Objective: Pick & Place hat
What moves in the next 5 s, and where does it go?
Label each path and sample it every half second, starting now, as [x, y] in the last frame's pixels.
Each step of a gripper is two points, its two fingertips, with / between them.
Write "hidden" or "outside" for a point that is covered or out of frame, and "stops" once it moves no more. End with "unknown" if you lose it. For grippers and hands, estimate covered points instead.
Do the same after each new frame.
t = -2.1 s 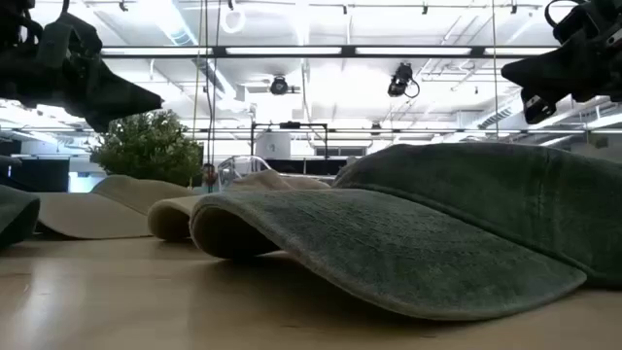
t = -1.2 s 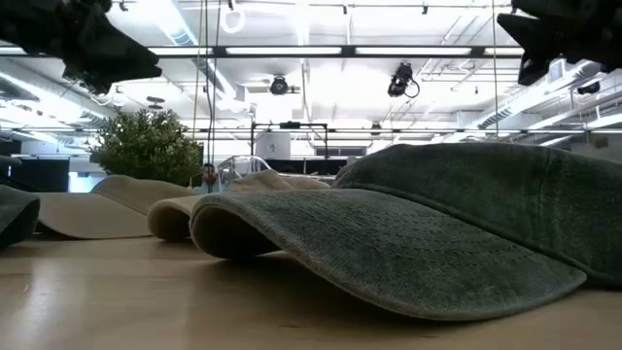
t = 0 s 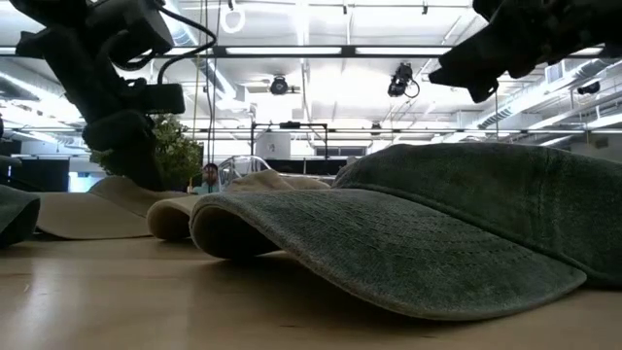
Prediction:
beige cap: [117, 209] [115, 209] [147, 159] [179, 110] [212, 60] [229, 104] [247, 148] [262, 186] [266, 196] stops
clear plastic bin: [282, 192] [282, 192] [282, 192] [282, 192] [282, 192] [278, 192] [274, 192] [269, 192] stops
robot's left gripper: [165, 192]/[165, 195] [159, 190]/[154, 189] [119, 218]/[110, 218] [158, 187]/[158, 187] [241, 44]/[241, 44] [306, 87]/[307, 87] [301, 152]/[301, 152] [277, 175]/[277, 177] [289, 153]/[285, 167] [263, 138]/[248, 139] [281, 150]/[267, 149]
robot's right gripper: [439, 61]/[429, 77] [439, 62]/[429, 78] [439, 62]/[429, 78] [439, 64]/[430, 80] [437, 65]/[429, 81] [437, 66]/[429, 82] [439, 70]/[430, 85] [441, 76]/[432, 90] [441, 76]/[432, 91] [438, 83]/[431, 98] [436, 104]/[430, 118]

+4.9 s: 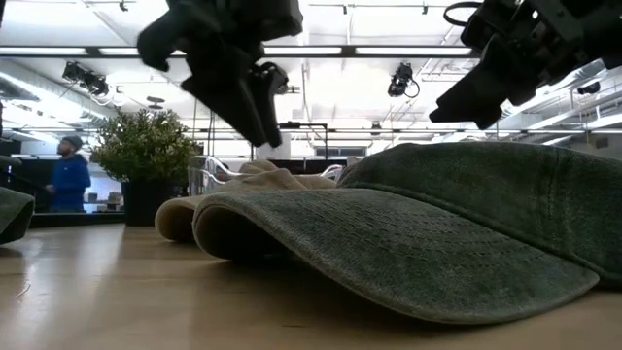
beige cap: [251, 207] [247, 210] [261, 156] [270, 115] [268, 134] [263, 174] [266, 172] stops
robot's left gripper: [278, 145]/[262, 144] [275, 199]/[263, 203] [266, 166]/[266, 166] [274, 64]/[274, 64] [260, 134]/[260, 134] [239, 170]/[238, 171] [239, 164]/[232, 168] [247, 94]/[241, 96] [248, 87]/[241, 88] stops
robot's right gripper: [437, 104]/[430, 118] [438, 108]/[432, 121] [439, 110]/[432, 123] [436, 108]/[430, 121] [437, 109]/[431, 121] [438, 112]/[431, 123] [435, 106]/[429, 118] [443, 62]/[434, 79] [547, 164]/[534, 177] [592, 154]/[576, 165] outside/[607, 211]

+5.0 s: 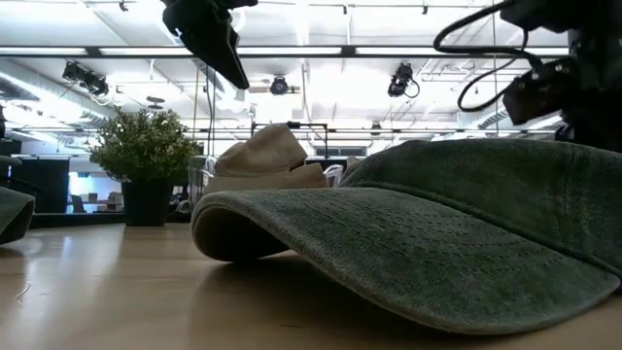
beige cap: hidden hidden [460, 108] [378, 111] [318, 112] [298, 111] [286, 112] [274, 112] [263, 122] [255, 141] [259, 167]
robot's left gripper: [247, 88]/[243, 86] [247, 87]/[244, 86] [263, 67]/[258, 62] [281, 35]/[274, 28] [303, 45]/[297, 45] [300, 86]/[293, 89] [282, 101]/[281, 101] [271, 82]/[271, 82] [246, 106]/[246, 106] [235, 129]/[235, 129] [231, 173]/[229, 175]
robot's right gripper: outside/[607, 211] [574, 184]/[573, 186] [452, 49]/[452, 50] [365, 58]/[365, 58] [321, 93]/[321, 93] [320, 93]/[320, 93] [323, 96]/[322, 95] [338, 100]/[334, 96] [346, 109]/[342, 106] stops

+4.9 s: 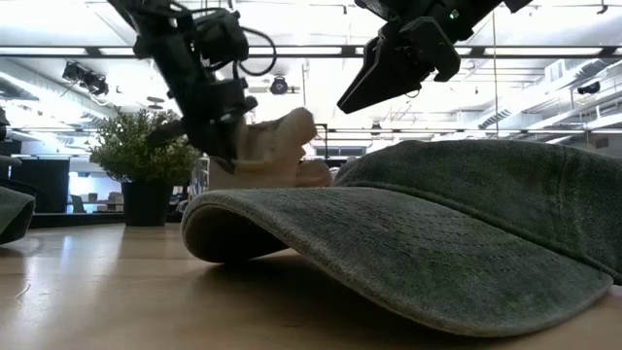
dark green cap: [429, 230] [429, 230] [429, 230] [429, 230] [425, 225] [414, 212] [428, 187] [476, 144] [503, 169] [505, 187] [507, 188]
robot's left gripper: [235, 169]/[232, 170] [237, 165]/[231, 170] [257, 95]/[251, 96] [269, 67]/[268, 65] [270, 58]/[270, 52] [263, 25]/[261, 9] outside [244, 52]/[235, 39] [249, 55]/[242, 43] [250, 56]/[244, 45] [135, 96]/[118, 81]
robot's right gripper: [344, 108]/[340, 105] [344, 108]/[340, 105] [352, 69]/[349, 76] [494, 50]/[462, 90] [495, 185]/[464, 204] [472, 194]/[468, 196] [436, 39]/[436, 40] [484, 62]/[484, 62] [497, 134]/[497, 134] [500, 169]/[500, 167] [460, 108]/[465, 108]

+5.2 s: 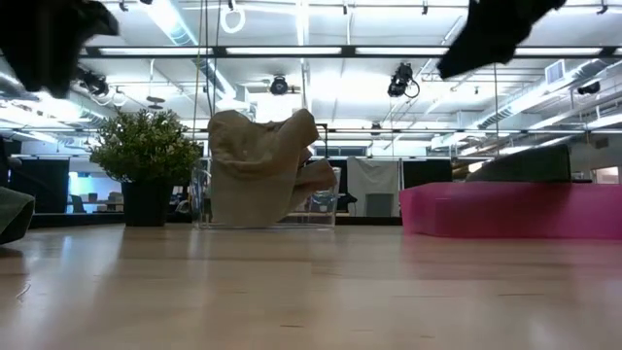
dark green cap: [13, 215] [13, 215] [17, 218] [60, 173] [175, 157] [211, 153] [248, 144] [332, 118] [416, 91] [462, 132] [507, 173]
robot's left gripper: [59, 99]/[34, 91] outside outside outside [223, 122]/[221, 121] [244, 116]/[243, 115] [260, 118]/[257, 117] [263, 107]/[256, 109] stops
robot's right gripper: [438, 66]/[441, 75] [421, 61]/[418, 74] [391, 60]/[386, 72] [334, 9]/[325, 29] [265, 16]/[261, 45] [272, 96]/[276, 108] [285, 113]/[285, 115] [342, 138]/[341, 138] [443, 53]/[443, 54] [500, 112]/[500, 112] [525, 159]/[525, 156]

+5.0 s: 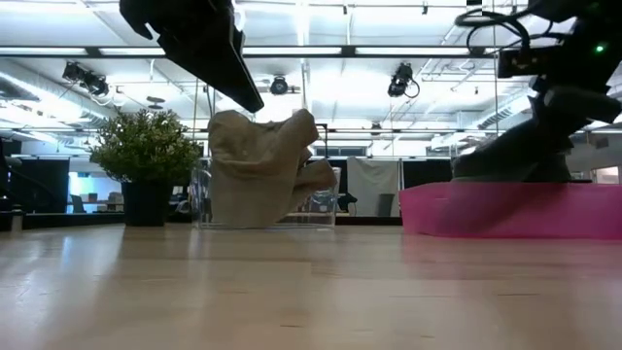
dark green cap: [507, 173] [515, 173] [515, 173] [521, 189] [525, 185] stops
robot's right gripper: [525, 159]/[525, 156] [542, 149]/[538, 143] [459, 113]/[460, 113] [505, 201]/[505, 201] [496, 165]/[496, 165] [545, 39]/[545, 39] outside outside outside outside [506, 47]/[506, 47]

